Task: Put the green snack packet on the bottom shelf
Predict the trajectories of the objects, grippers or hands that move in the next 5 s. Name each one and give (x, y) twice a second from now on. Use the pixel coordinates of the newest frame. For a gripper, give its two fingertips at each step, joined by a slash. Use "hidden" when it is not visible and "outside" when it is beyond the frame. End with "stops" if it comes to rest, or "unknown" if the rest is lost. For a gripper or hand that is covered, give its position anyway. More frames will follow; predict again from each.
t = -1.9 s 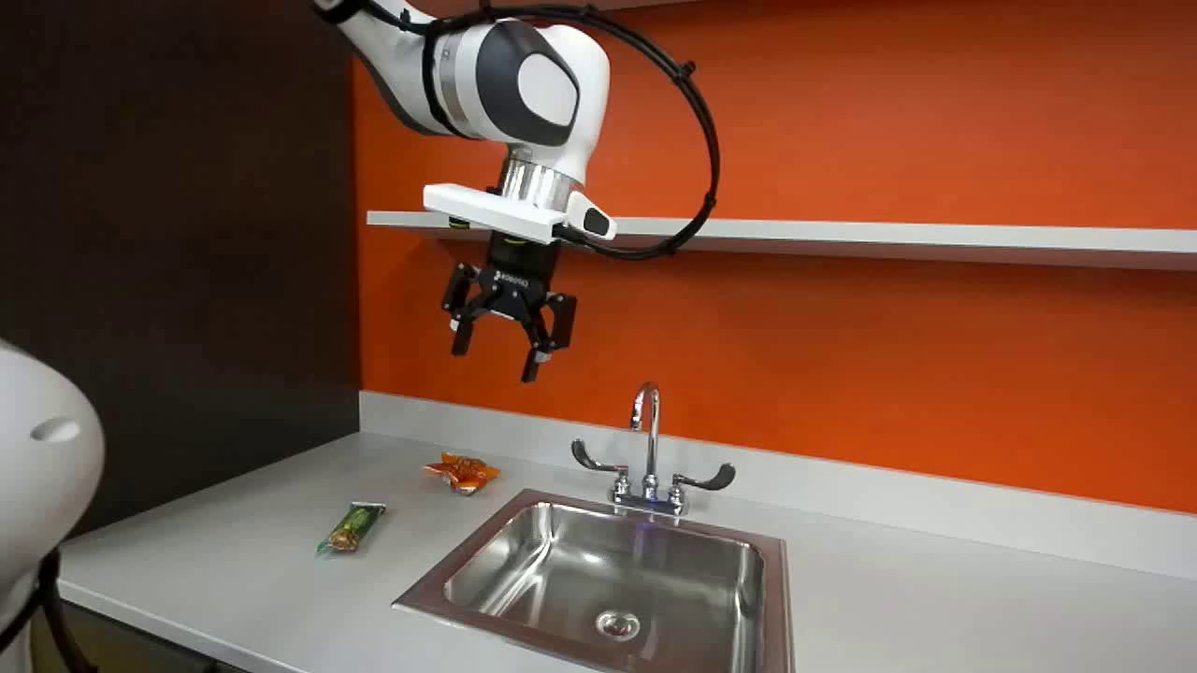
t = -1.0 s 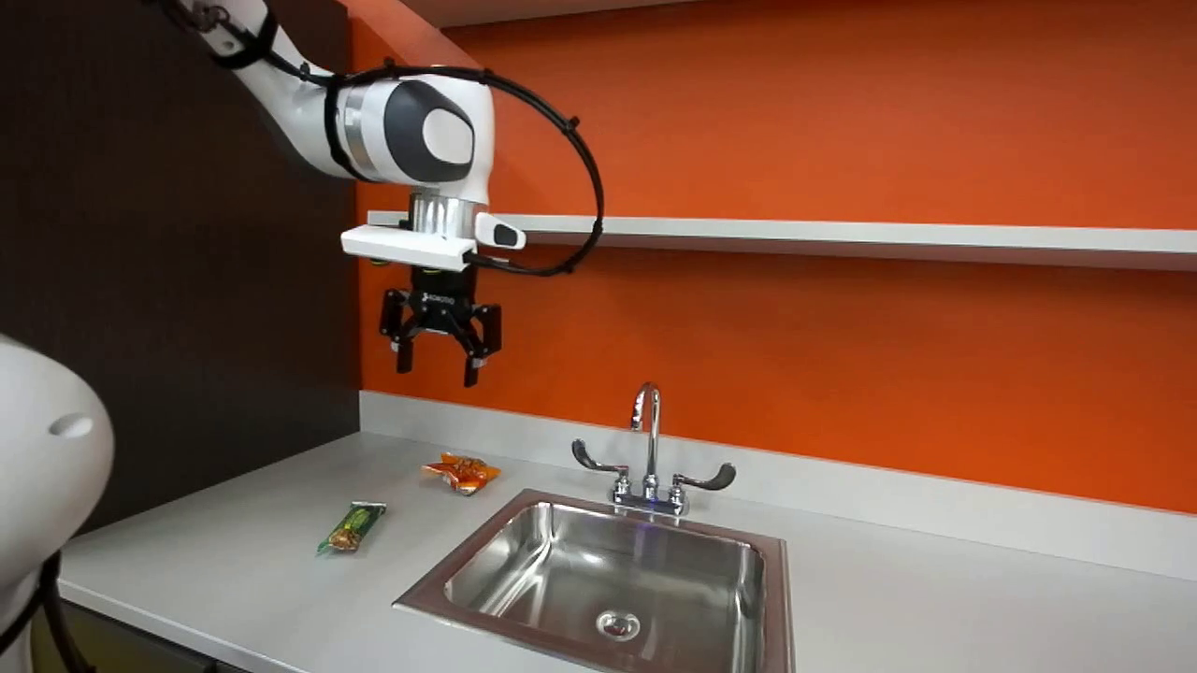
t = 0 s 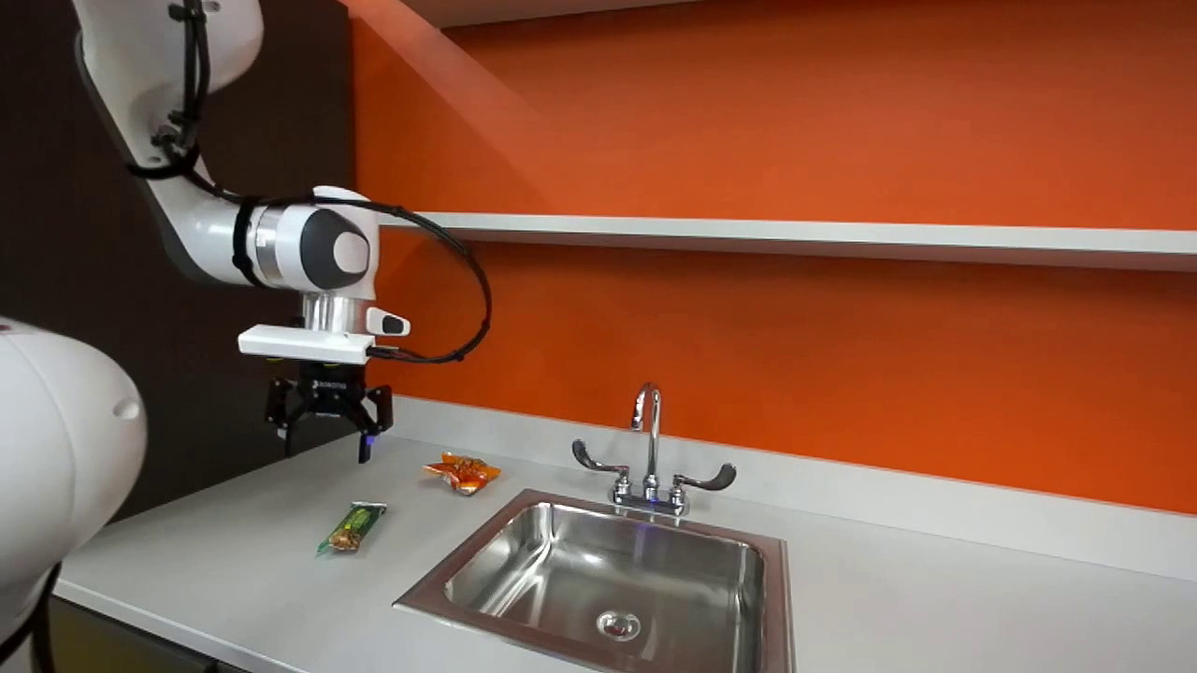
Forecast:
green snack packet: (352, 527) (352, 527) (352, 527) (352, 527) (352, 527) (352, 527) (352, 527) (352, 527) (354, 521) (359, 505) (363, 488)
gripper: (364, 458)/(296, 455) (365, 492)/(301, 489) (374, 501)/(314, 497) (378, 510)/(319, 506) (390, 515)/(332, 512) (394, 522)/(336, 521) (390, 525)/(332, 524) (383, 527)/(324, 526) (370, 534)/(329, 533) (365, 530)/(338, 529) (377, 503)/(351, 502)

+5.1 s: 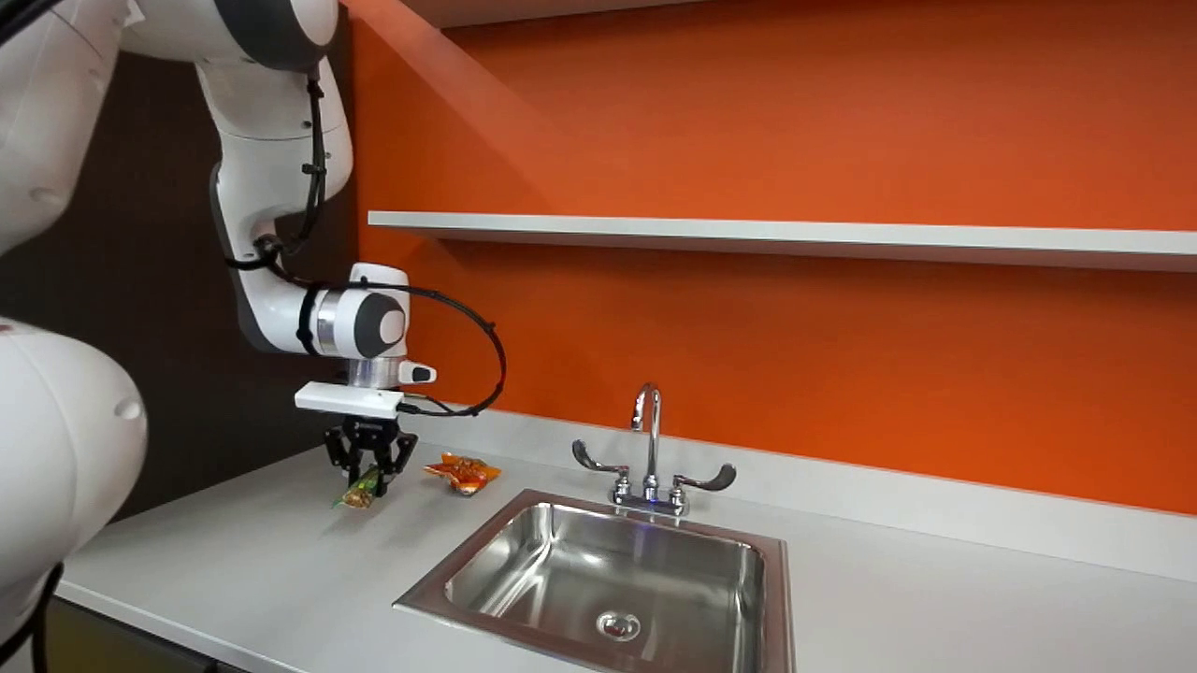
green snack packet: (365, 484) (372, 428) (375, 360) (386, 288) (403, 213) (426, 176) (444, 176) (458, 187) (473, 199) (477, 203) (479, 206)
gripper: (381, 493)/(356, 491) (388, 453)/(362, 450) (390, 377)/(363, 372) (404, 294)/(377, 290) (420, 218)/(395, 213) (441, 175)/(418, 171) (472, 188)/(451, 187) (485, 195)/(466, 194) (486, 205)/(468, 203) (507, 209)/(477, 208) (513, 188)/(474, 186)

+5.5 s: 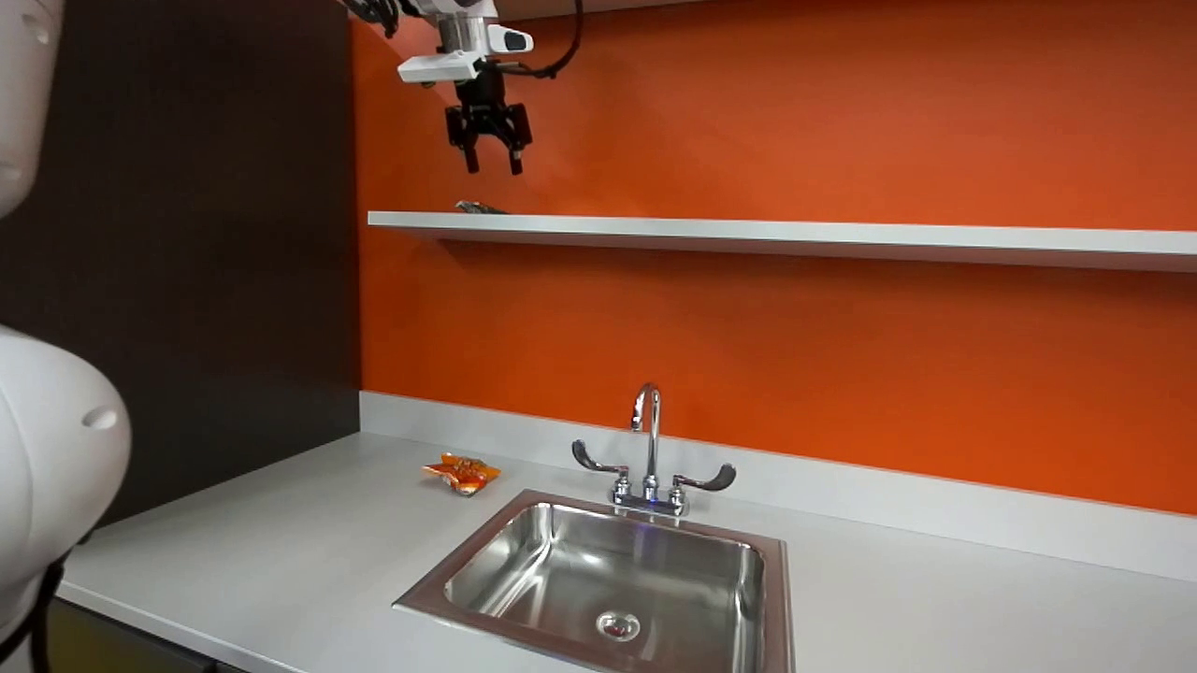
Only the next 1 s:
gripper: (519, 173)/(477, 172) (506, 189)/(457, 183) (495, 272)/(437, 264)

